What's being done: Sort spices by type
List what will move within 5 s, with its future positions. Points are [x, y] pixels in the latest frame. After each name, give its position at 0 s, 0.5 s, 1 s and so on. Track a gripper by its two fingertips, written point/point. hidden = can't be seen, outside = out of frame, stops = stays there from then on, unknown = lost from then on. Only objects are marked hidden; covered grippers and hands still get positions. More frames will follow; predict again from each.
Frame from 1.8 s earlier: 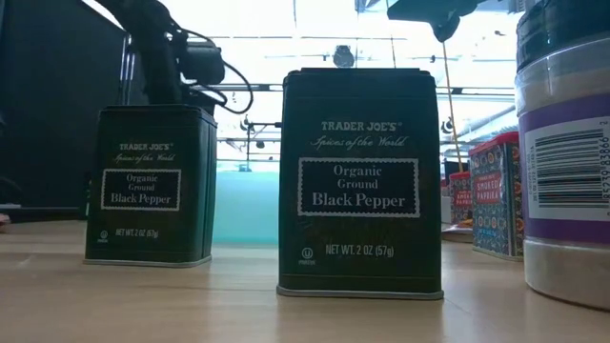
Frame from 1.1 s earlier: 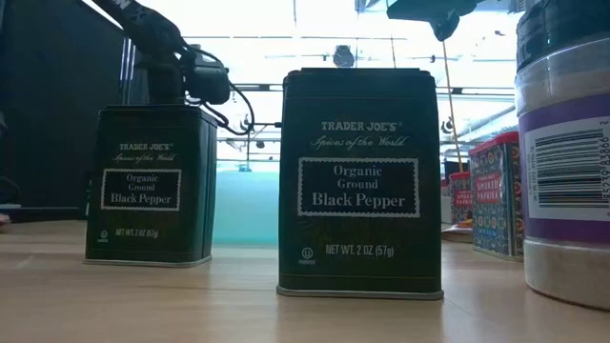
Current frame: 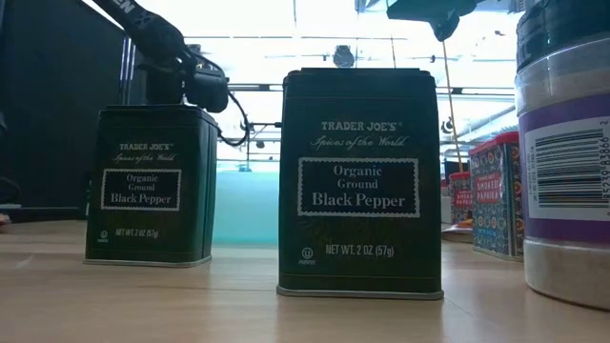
robot's left gripper: [160, 184]/[161, 184] [157, 182]/[157, 182] [191, 131]/[191, 131] [180, 44]/[179, 44] outside [170, 38]/[169, 36] [169, 81]/[136, 48] [189, 122]/[143, 92] [184, 148]/[131, 125] [184, 149]/[133, 127] [178, 165]/[143, 153]
robot's right gripper: [388, 13]/[388, 13] [388, 13]/[388, 13] [387, 16]/[387, 16] [392, 3]/[392, 3] outside outside stops

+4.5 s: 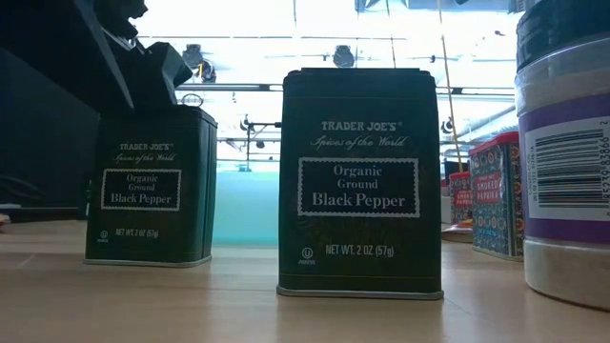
dark green black pepper tin: [151, 186] [144, 185] [144, 138] [221, 34] [262, 79] [287, 102] hidden hidden [282, 179] [269, 177] [247, 173]
robot's left gripper: [184, 149]/[133, 127] [178, 165]/[143, 153] [173, 127]/[145, 110] [235, 25]/[221, 0] [268, 71]/[263, 60] [293, 95]/[289, 86] [307, 115]/[304, 110] [319, 118]/[317, 114] [296, 152]/[293, 150] [280, 155]/[276, 151] [252, 146]/[248, 144]
robot's right gripper: outside outside outside outside outside outside [408, 45]/[408, 45] [409, 55]/[409, 55] [414, 62]/[414, 62] [423, 72]/[423, 72] [423, 73]/[423, 73]

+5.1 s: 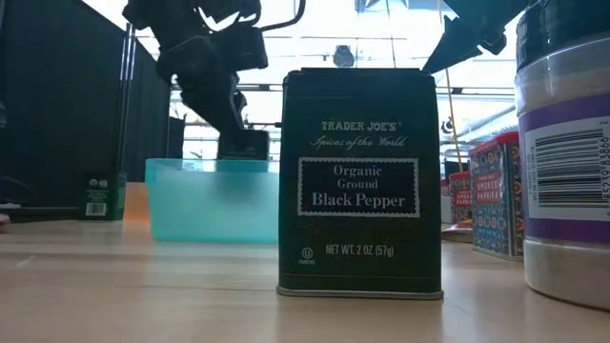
dark green black pepper tin: [242, 172] [235, 183] [238, 186] [241, 191] [248, 187] [250, 187] [251, 192] [253, 196] stops
robot's left gripper: [251, 151]/[247, 148] [243, 163]/[238, 162] [245, 164]/[242, 163] [249, 171]/[246, 170] [253, 169]/[250, 167] [258, 165]/[255, 162] [259, 171]/[256, 170] [258, 175]/[256, 174] [259, 175]/[256, 174] [259, 175]/[256, 174] [266, 145]/[261, 144]

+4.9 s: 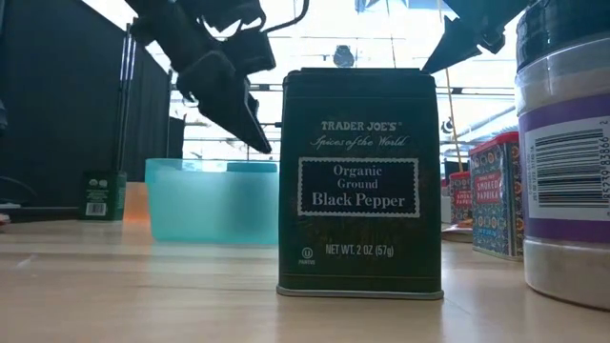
robot's left gripper: [269, 153]/[264, 151] [270, 62]/[265, 55] [230, 8]/[222, 2] [185, 13]/[179, 9] [166, 4]/[167, 2] stops
robot's right gripper: [423, 73]/[423, 73] [420, 71]/[420, 71] [421, 24]/[421, 24] [431, 6]/[431, 6] [517, 34]/[517, 34] outside outside outside outside outside outside

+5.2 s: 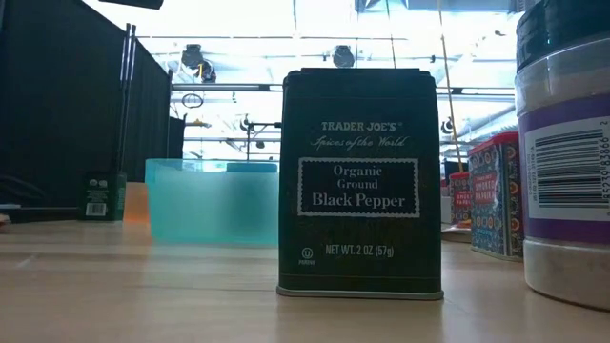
reddish-brown spice packet: hidden hidden hidden [508, 68] [414, 10] [392, 12] [371, 14] [362, 14] [362, 14] [360, 15] [335, 33]
robot's left gripper: [164, 4]/[165, 0] [164, 4]/[166, 0] [164, 2]/outside outside outside outside outside [312, 6]/outside [337, 2]/outside outside [320, 15]/[321, 14]
robot's right gripper: outside outside outside [552, 85]/[552, 85] [414, 20]/[415, 20] [390, 31]/[390, 31] [380, 27]/[381, 27] [367, 29]/[368, 28] [367, 30]/[368, 30] [364, 31]/[367, 30] [363, 22]/[374, 22]

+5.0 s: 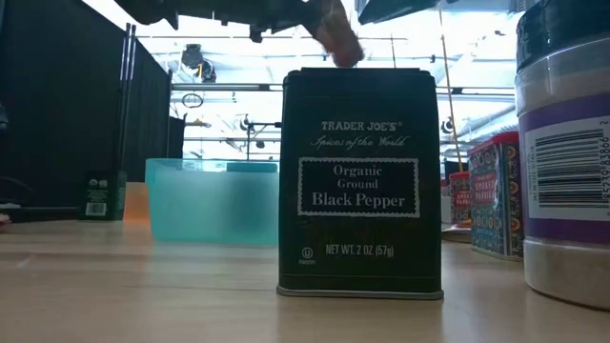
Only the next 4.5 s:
reddish-brown spice packet: [335, 33] [307, 67] hidden hidden hidden hidden hidden hidden hidden hidden
robot's left gripper: [320, 15]/[321, 14] [301, 60]/[301, 60] [300, 119]/[300, 119] [299, 136]/[300, 136] [294, 143]/[294, 143] [294, 143]/[294, 143] [296, 141]/[298, 140] [302, 80]/[304, 77] [284, 31]/[284, 23] [192, 54]/[189, 47]
robot's right gripper: [363, 22]/[374, 22] [372, 14]/[387, 18] [372, 23]/[387, 25] [374, 31]/[389, 31] [374, 32]/[389, 32] [374, 32]/[389, 32] [374, 32]/[389, 32] [374, 32]/[390, 32] [378, 34]/[392, 33] [372, 41]/[387, 53]

